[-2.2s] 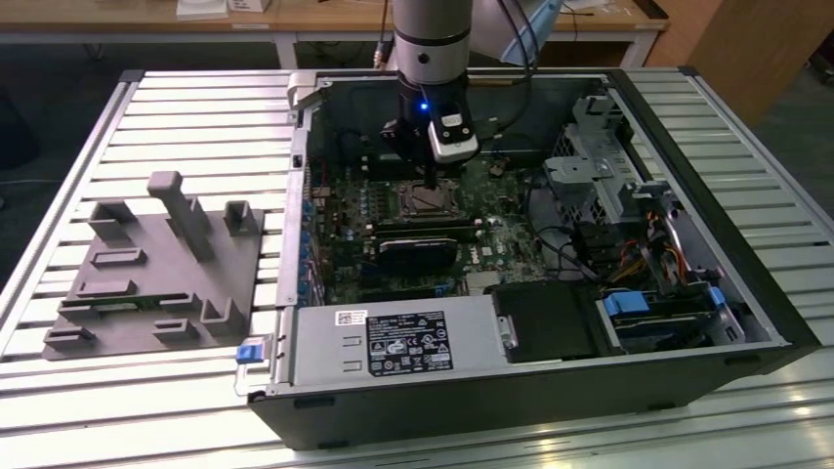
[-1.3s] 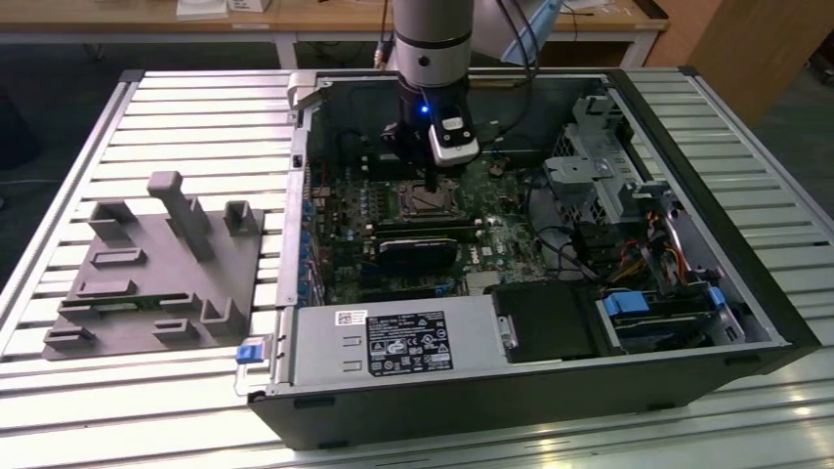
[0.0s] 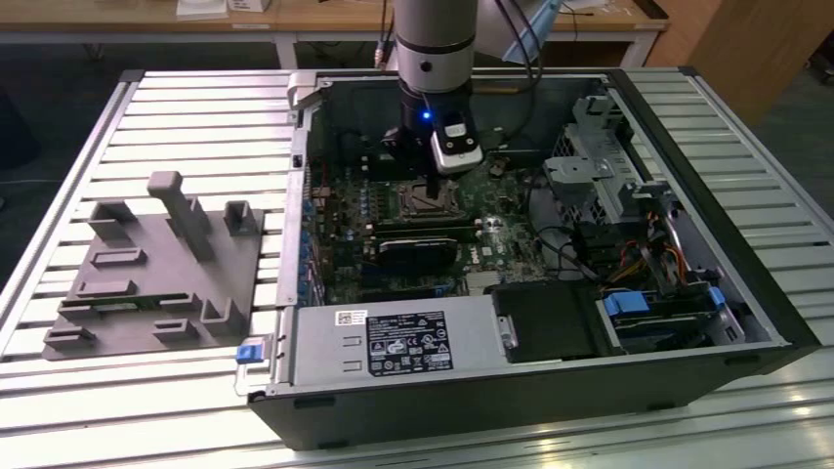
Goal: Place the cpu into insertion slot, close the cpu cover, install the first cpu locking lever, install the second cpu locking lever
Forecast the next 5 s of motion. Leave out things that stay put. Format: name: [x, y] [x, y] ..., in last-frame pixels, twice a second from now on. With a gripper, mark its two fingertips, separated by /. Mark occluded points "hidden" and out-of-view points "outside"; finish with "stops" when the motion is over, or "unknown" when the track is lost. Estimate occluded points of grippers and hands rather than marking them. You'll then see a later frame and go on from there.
gripper: [435, 200]/[434, 200] [435, 199]/[435, 198] [437, 200]/[436, 200] [438, 205]/[438, 205] [439, 210]/[439, 210] [439, 211]/[438, 211] [437, 212]/[437, 212] [429, 215]/[428, 215] [425, 219]/[424, 219] [421, 223]/[421, 223] [418, 224]/[417, 224]

